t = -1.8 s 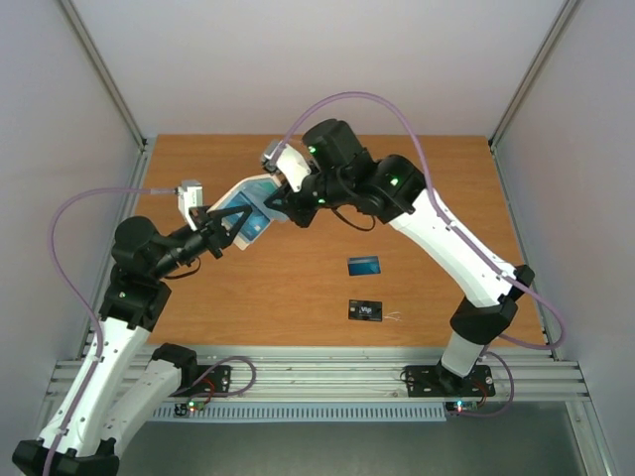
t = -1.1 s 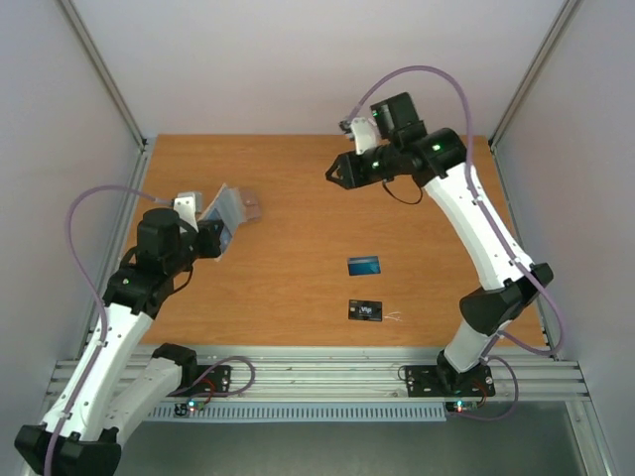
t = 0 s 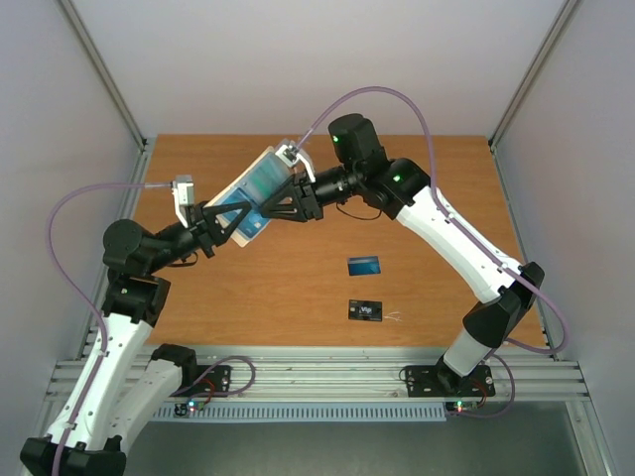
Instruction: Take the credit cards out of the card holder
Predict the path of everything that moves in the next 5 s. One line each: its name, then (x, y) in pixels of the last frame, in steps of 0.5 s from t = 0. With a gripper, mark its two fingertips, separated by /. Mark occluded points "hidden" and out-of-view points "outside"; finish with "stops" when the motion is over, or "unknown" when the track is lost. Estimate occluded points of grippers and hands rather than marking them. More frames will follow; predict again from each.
cream card holder with clear sleeves: (252, 195) (252, 196) (249, 202) (253, 197) (254, 198) (258, 197) (263, 195) (265, 193) (267, 194) (264, 196) (256, 197)
blue VIP card: (245, 213) (246, 215) (244, 212) (249, 207) (252, 208) (257, 205) (261, 202) (268, 198) (275, 196) (271, 198) (259, 201)
teal VIP card: (267, 181) (268, 182) (267, 185) (269, 181) (270, 181) (277, 180) (283, 178) (286, 177) (289, 178) (286, 179) (277, 180)
robot's right gripper: (263, 216)/(262, 207) (264, 215)/(264, 215) (264, 212)/(264, 212) (271, 205)/(271, 205) (267, 209)/(267, 209) (275, 204)/(275, 204) (279, 203)/(279, 203) (286, 197)/(286, 197) (293, 196)/(293, 196) (287, 198)/(287, 198) (274, 203)/(274, 203)

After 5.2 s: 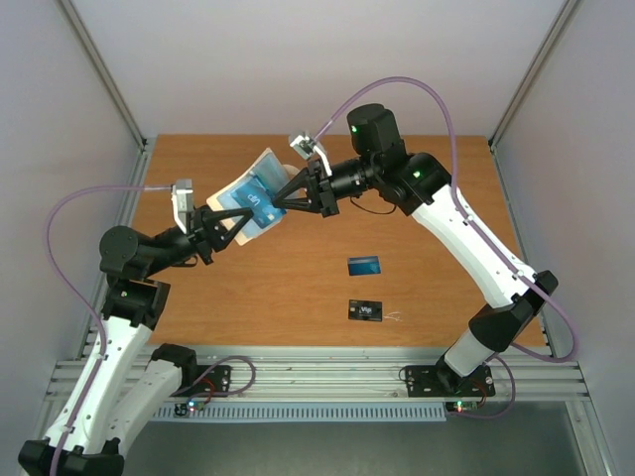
cream card holder with clear sleeves: (254, 197) (258, 200) (255, 200) (242, 200) (213, 218) (213, 220) (214, 221) (219, 221) (250, 221) (263, 224) (259, 215)
blue VIP card: (259, 202) (262, 205) (269, 197) (320, 182) (328, 264) (347, 268) (364, 271) stops
teal VIP card: (271, 180) (276, 183) hidden hidden hidden hidden hidden hidden (285, 214) (284, 219) (279, 212)
robot's left gripper: (249, 209)/(249, 209) (252, 211)/(252, 212) (251, 210)/(251, 211) (234, 204)/(235, 204) (215, 218)/(216, 217) (216, 220)/(217, 220) (217, 220)/(218, 220) (219, 220)/(220, 220) (248, 224)/(248, 224) (248, 242)/(248, 243) (242, 217)/(249, 235)
robot's right gripper: (274, 203)/(274, 203) (280, 205)/(280, 205) (287, 196)/(287, 196) (336, 177)/(336, 177) (342, 265)/(342, 265) (373, 273)/(373, 273) (369, 263)/(369, 263) (371, 258)/(367, 248) (337, 193)/(343, 163) (301, 233)/(295, 193) (292, 222)/(292, 222)

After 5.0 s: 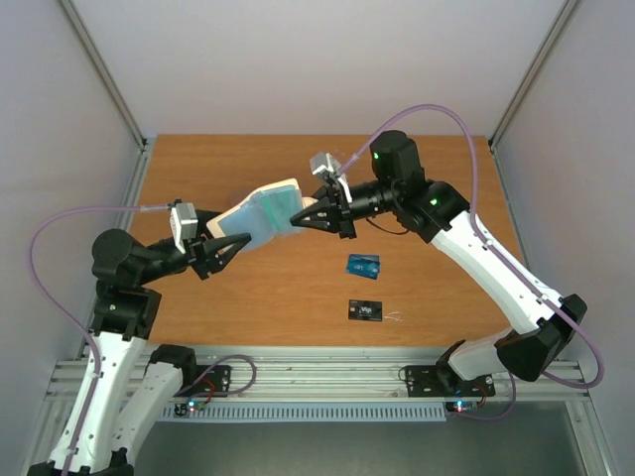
cream card holder with clear sleeves: (259, 214) (252, 215) (252, 211) (253, 212) (253, 217) (247, 209) (250, 212) stops
teal VIP card: (279, 211) (272, 209) (271, 205) (273, 206) (271, 213) (264, 206) (268, 209) (271, 210) (274, 209) (274, 210) (268, 210)
robot's left gripper: (241, 215)/(249, 234) (246, 211)/(251, 221) (247, 211)/(247, 212) (247, 215)/(247, 215) (248, 217)/(248, 218) (242, 207)/(252, 224) (243, 207)/(243, 208) (247, 212)/(248, 212) (249, 215)/(249, 216) stops
robot's right gripper: (292, 221)/(291, 221) (282, 220)/(282, 217) (285, 224)/(284, 205) (285, 196)/(286, 186) (272, 212)/(272, 210) (264, 206)/(264, 204) (256, 207)/(257, 202) (275, 214)/(277, 195) (291, 210)/(291, 201) (294, 208)/(295, 199) (282, 211)/(283, 204)

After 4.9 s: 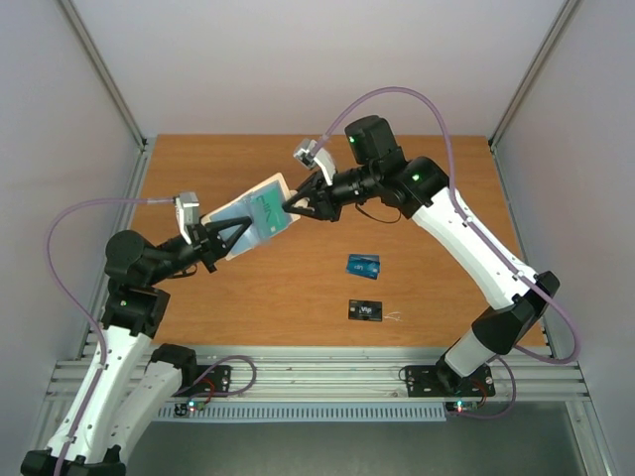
cream card holder with clear sleeves: (251, 215) (250, 215) (274, 183) (274, 188) (248, 197) (250, 198) (258, 202) (265, 195) (263, 197) (260, 197) (255, 197)
teal VIP card: (270, 209) (256, 220) hidden hidden hidden (236, 210) (238, 212) hidden hidden hidden (271, 201)
robot's left gripper: (250, 218)/(250, 218) (246, 211)/(249, 216) (224, 207)/(247, 212) (230, 206)/(252, 215) (224, 205)/(242, 199) (221, 206)/(240, 206) (230, 203)/(247, 219) (236, 212)/(250, 245) (222, 201)/(245, 227) (241, 192)/(250, 209) (250, 208)/(251, 209)
robot's right gripper: (284, 210)/(285, 204) (271, 213)/(271, 213) (291, 186)/(291, 186) (288, 194)/(288, 194) (264, 199)/(264, 199) (272, 195)/(272, 195) (282, 201)/(282, 201) (291, 194)/(291, 193) (290, 197)/(290, 197) (288, 198)/(288, 198) (290, 198)/(289, 184)

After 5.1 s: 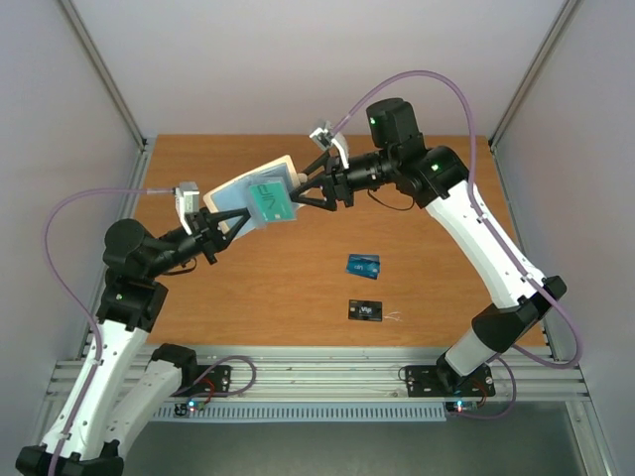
cream card holder with clear sleeves: (254, 197) (255, 203) (255, 199) (272, 196) (280, 195) (249, 203) (247, 202) (251, 203) (275, 192) (306, 177) (330, 172)
teal VIP card: (271, 201) (276, 204) (270, 197) (280, 195) (284, 195) (258, 206) (257, 204) (261, 208) (263, 215) (264, 225) (260, 256)
robot's left gripper: (248, 209)/(249, 210) (248, 212)/(249, 213) (249, 212)/(249, 213) (216, 207)/(232, 209) (244, 208)/(248, 212) (246, 210)/(251, 214) (250, 213)/(250, 213) (252, 217)/(252, 217) (252, 217)/(252, 217) (250, 215)/(250, 215) (251, 263)/(251, 263)
robot's right gripper: (293, 202)/(292, 180) (288, 209)/(286, 202) (279, 197)/(279, 197) (340, 160)/(341, 160) (287, 197)/(287, 196) (267, 206)/(267, 205) (267, 203)/(267, 200) (274, 206)/(274, 205) (278, 205)/(277, 203) (287, 199)/(287, 198) (351, 168)/(351, 167)

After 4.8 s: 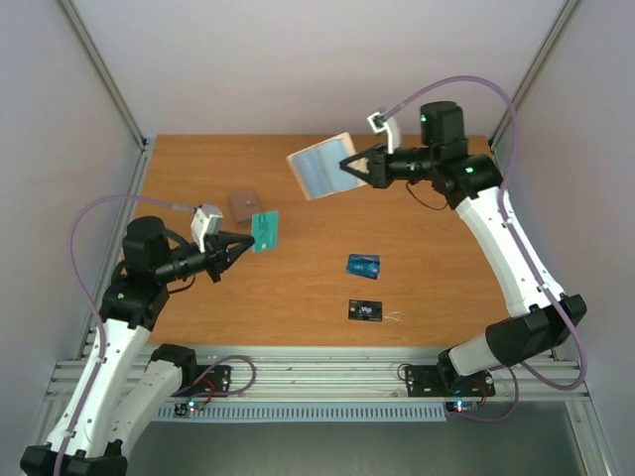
cream card holder with clear sleeves: (326, 167) (339, 183) (345, 189) (353, 191) (329, 194) (295, 214) (280, 216) (278, 217) (273, 218) (275, 206) (275, 220)
teal VIP card: (265, 231) (249, 310) (273, 296) (279, 299) stops
robot's left gripper: (253, 239)/(253, 239) (242, 305)/(242, 305) (268, 289)/(268, 289) (278, 281)/(273, 293) (285, 209)/(293, 244) (282, 214)/(289, 240) (273, 223)/(273, 224) (271, 226)/(272, 227) (272, 228)/(272, 229) (268, 209)/(276, 241) (265, 206)/(269, 212)
robot's right gripper: (340, 166)/(340, 166) (352, 181)/(352, 180) (358, 187)/(358, 186) (363, 188)/(363, 187) (352, 186)/(352, 186) (317, 209)/(317, 208) (309, 227)/(308, 208) (309, 211)/(309, 211) (285, 222)/(286, 217) (290, 210)/(290, 210) (283, 222)/(284, 220)

